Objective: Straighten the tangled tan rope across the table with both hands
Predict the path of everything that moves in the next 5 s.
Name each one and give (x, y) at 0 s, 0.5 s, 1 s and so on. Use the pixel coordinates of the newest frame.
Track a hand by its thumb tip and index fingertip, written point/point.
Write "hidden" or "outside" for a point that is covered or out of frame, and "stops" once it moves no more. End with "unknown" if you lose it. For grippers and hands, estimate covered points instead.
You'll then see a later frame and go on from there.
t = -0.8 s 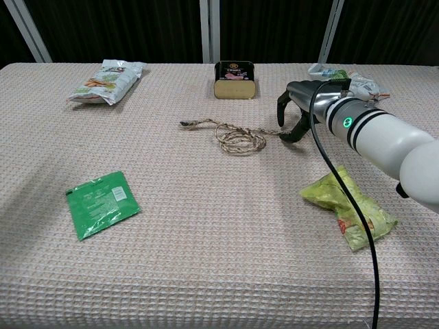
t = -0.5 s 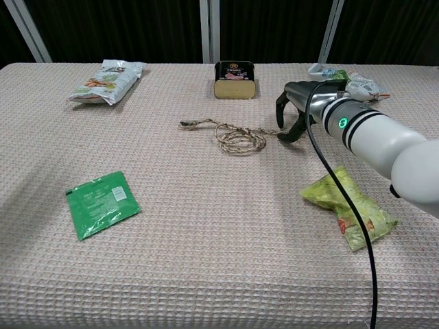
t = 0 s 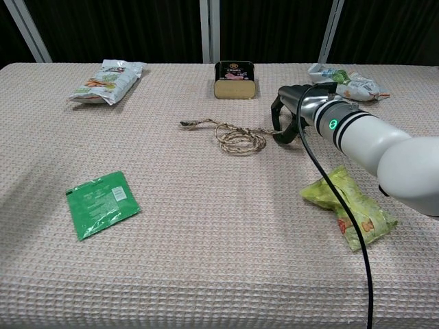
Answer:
tan braided rope: (239, 136) (239, 135) (255, 131) (269, 127) (277, 123) (279, 122) (280, 121) (280, 121) (272, 120) (252, 121) (228, 121)
left robot hand: outside outside outside (143, 114)/(156, 96) (200, 124)/(208, 112) (218, 127)/(222, 118) (218, 125)/(219, 120) (211, 120)/(212, 117) (172, 107)/(173, 104) (98, 107)/(98, 104) (37, 120)/(37, 116)
right robot hand: (274, 136)/(278, 130) (275, 132)/(279, 127) (306, 114)/(310, 109) (338, 99)/(342, 93) (354, 94)/(359, 88) (356, 92)/(362, 87) (359, 92)/(365, 86) (364, 91)/(369, 86) (381, 87)/(387, 81) (417, 83)/(420, 77) (438, 88)/(438, 82)

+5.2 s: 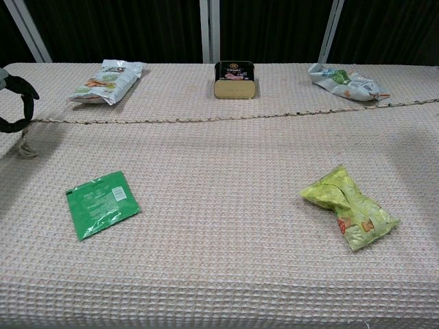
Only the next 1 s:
tan braided rope: (228, 119) (223, 137) (222, 138)
left robot hand: (28, 122)/(28, 119) (30, 132)/(30, 128) (19, 114)/(30, 84)

